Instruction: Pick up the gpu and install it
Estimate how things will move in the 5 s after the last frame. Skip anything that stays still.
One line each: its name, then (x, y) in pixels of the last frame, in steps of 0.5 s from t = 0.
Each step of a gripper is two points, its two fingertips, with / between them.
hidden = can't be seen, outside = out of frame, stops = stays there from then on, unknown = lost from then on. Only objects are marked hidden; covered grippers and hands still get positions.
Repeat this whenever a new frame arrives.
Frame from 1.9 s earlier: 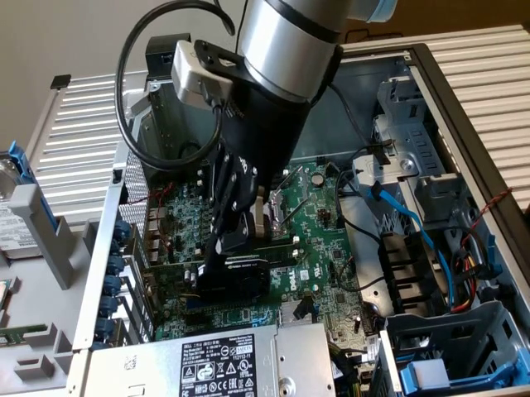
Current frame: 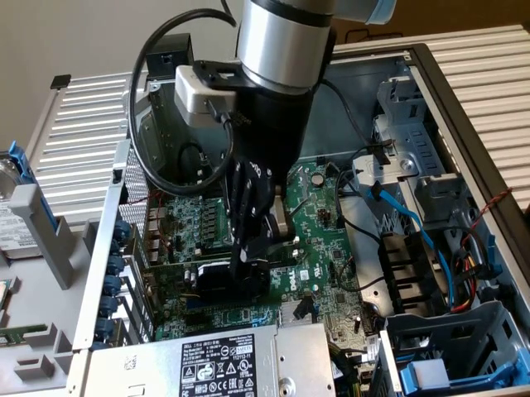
black robot gripper: (234, 277)/(240, 279) (240, 275)/(245, 277) (245, 273)/(251, 275) (250, 271)/(256, 273) (255, 269)/(261, 270) (259, 267)/(265, 269) (262, 266)/(268, 268) (257, 265)/(263, 267) (250, 264)/(256, 265) (244, 262)/(249, 263) (237, 260)/(243, 262)

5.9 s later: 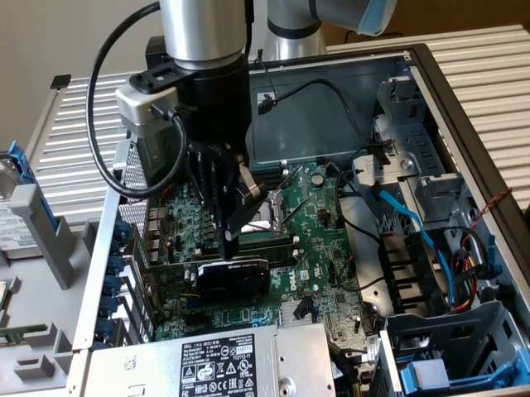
black robot gripper: (224, 257)/(230, 259) (223, 257)/(229, 258) (223, 256)/(228, 258) (222, 256)/(227, 257) (218, 256)/(223, 257) (209, 256)/(214, 258) (208, 257)/(214, 259) (208, 259)/(214, 261) (208, 263)/(214, 264) stops

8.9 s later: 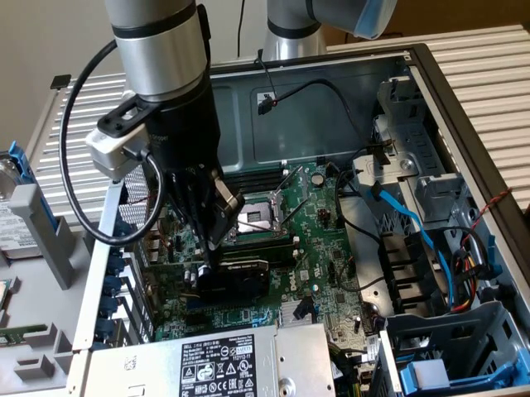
black robot gripper: (209, 268)/(214, 270) (209, 268)/(214, 270) (208, 261)/(214, 263) (205, 251)/(211, 253) (205, 251)/(211, 253) (204, 252)/(210, 254) (203, 253)/(209, 255) (202, 256)/(208, 258) (202, 259)/(207, 260) (202, 257)/(208, 259) (202, 254)/(207, 256)

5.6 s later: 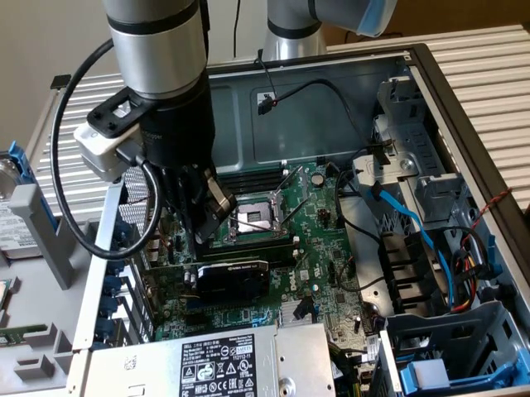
black robot gripper: (195, 259)/(200, 261) (196, 260)/(202, 262) (199, 261)/(205, 263) (202, 262)/(207, 264) (202, 262)/(208, 264) (203, 263)/(209, 265) (203, 267)/(209, 269) (204, 270)/(210, 272) stops

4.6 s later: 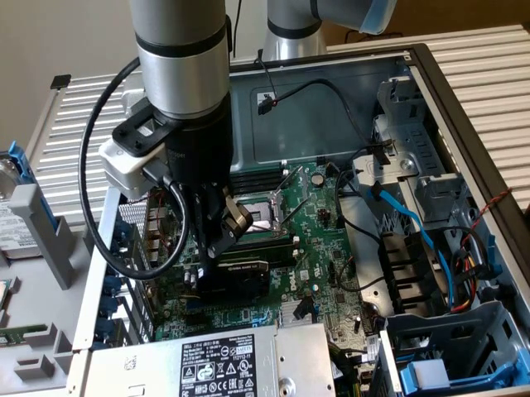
black robot gripper: (205, 274)/(210, 275) (205, 274)/(210, 275) (205, 274)/(210, 276) (205, 275)/(210, 276) (204, 272)/(210, 274) (203, 258)/(208, 260) (201, 250)/(207, 252) (200, 246)/(206, 247) stops

